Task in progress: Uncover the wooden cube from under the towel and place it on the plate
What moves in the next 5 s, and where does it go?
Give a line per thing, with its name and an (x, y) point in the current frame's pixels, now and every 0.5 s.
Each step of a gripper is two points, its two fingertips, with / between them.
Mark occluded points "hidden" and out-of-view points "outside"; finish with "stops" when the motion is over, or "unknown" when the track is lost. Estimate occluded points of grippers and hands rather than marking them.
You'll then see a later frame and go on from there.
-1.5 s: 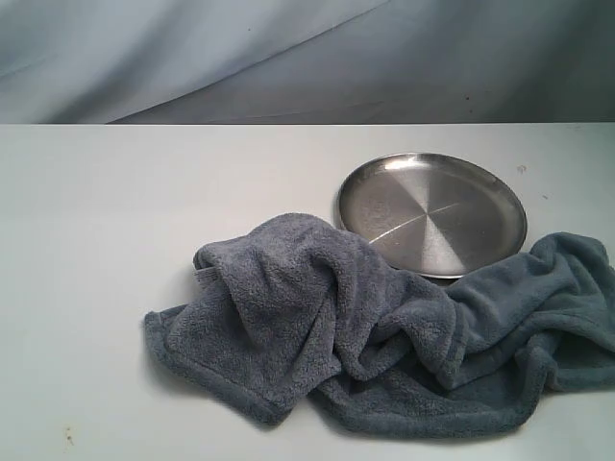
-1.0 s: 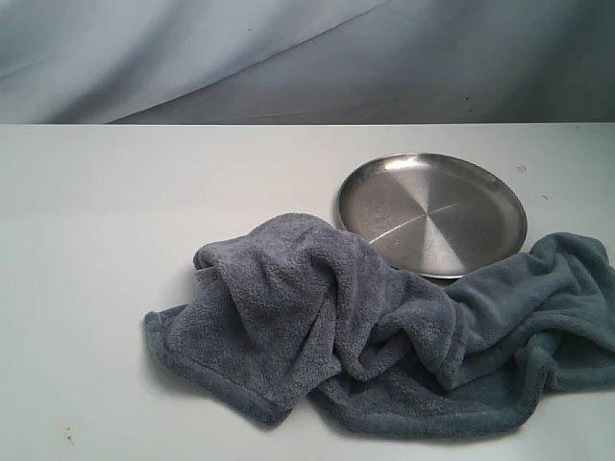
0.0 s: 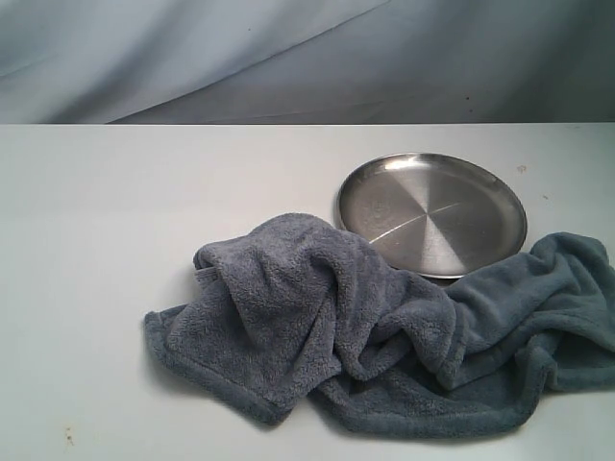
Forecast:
robot's right gripper: outside outside outside outside (483, 260)/(483, 260) (353, 235)/(353, 235) (340, 318)/(340, 318) (400, 188)/(400, 188) (253, 195)/(253, 195) (154, 348)/(154, 348) (220, 428)/(220, 428)

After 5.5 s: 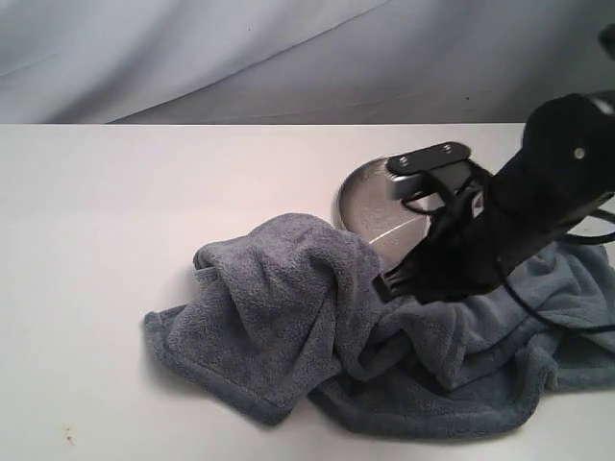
robot's right gripper: (415, 300)/(415, 300) (393, 195)/(393, 195) (253, 209)/(253, 209) (161, 386)/(161, 386) (398, 316)/(398, 316) (393, 192)/(393, 192) (286, 224)/(286, 224) (292, 238)/(335, 207) (292, 253)/(335, 224) (313, 243)/(315, 242) (225, 223)/(226, 222)

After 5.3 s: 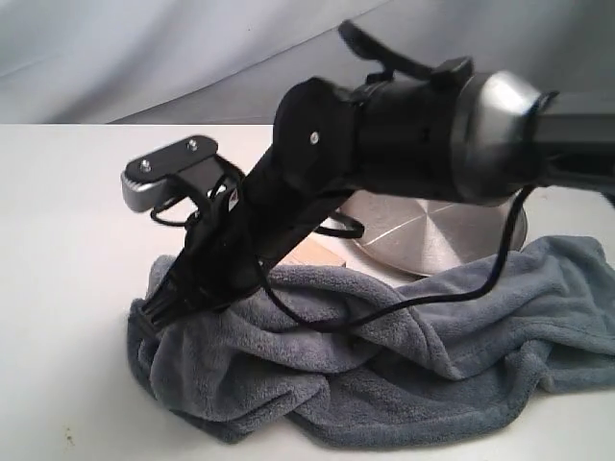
robot's right gripper: (179, 306)/(181, 305) (226, 368)/(229, 366) (233, 370)/(269, 332) (258, 267)/(298, 230) (304, 285)/(332, 244) (292, 245)/(317, 208) (261, 279)/(303, 209) (260, 287)/(294, 215) (246, 296)/(275, 230) (248, 288)/(276, 222) (259, 303)/(285, 238)

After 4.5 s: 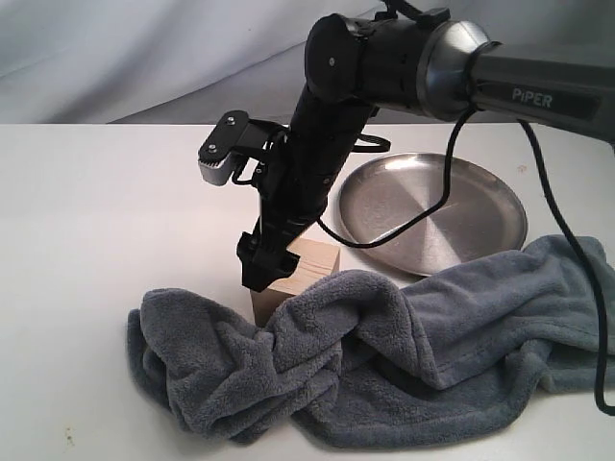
wooden cube: (295, 282) (295, 282) (297, 282) (298, 281) (301, 253) (369, 198) (420, 191) (427, 208) stops
robot's right gripper: (248, 288)/(276, 222) (259, 303)/(285, 238) (259, 307)/(290, 246) (263, 301)/(288, 253) (248, 277)/(280, 231) (307, 192)/(358, 163) (397, 183)/(453, 168) (388, 197)/(442, 184) (386, 189)/(439, 177) (385, 196)/(438, 185) (382, 187)/(444, 173)

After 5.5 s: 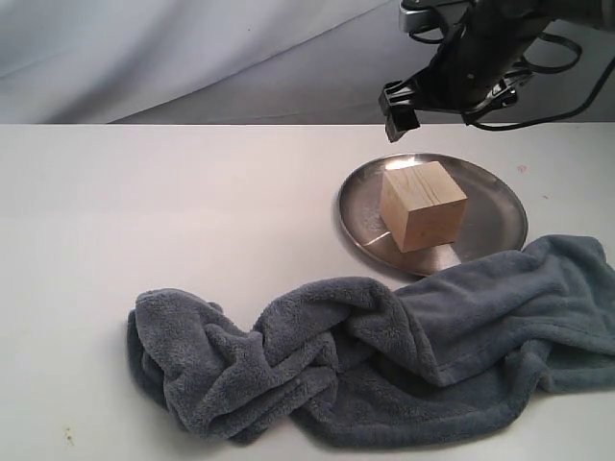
robot's right gripper: (391, 137)/(460, 121) (406, 143)/(439, 135) (417, 139)/(418, 139) (380, 111)/(380, 111) (361, 100)/(361, 100) (406, 120)/(406, 120) (432, 85)/(432, 85) (549, 45)/(549, 45) outside outside outside

